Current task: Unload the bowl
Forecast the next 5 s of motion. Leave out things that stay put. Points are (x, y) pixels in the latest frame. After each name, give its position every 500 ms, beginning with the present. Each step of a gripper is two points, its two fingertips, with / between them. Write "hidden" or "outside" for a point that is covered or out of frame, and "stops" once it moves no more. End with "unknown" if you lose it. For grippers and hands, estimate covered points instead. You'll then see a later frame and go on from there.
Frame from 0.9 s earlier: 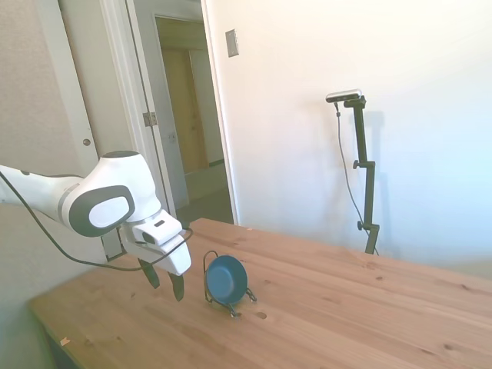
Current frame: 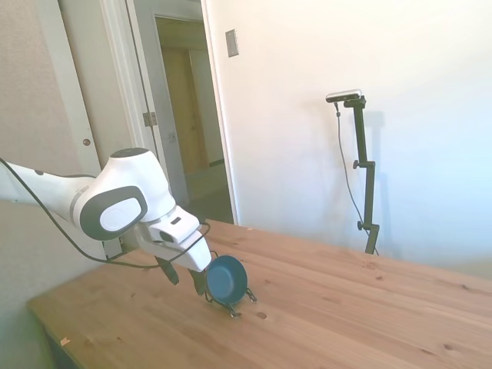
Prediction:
blue bowl: (227, 280) (227, 280) (227, 280) (227, 280) (227, 280) (228, 280) (226, 271) (189, 283) (184, 308) (193, 324) (200, 329)
gripper: (202, 290)/(178, 280) (219, 273)/(192, 266) (221, 275)/(192, 271) (219, 278)/(189, 275) (214, 282)/(196, 280) (209, 281)/(203, 280) (204, 272)/(204, 272) (167, 273)/(167, 273) (163, 307)/(163, 307) (180, 321)/(180, 321) (185, 324)/(181, 323)

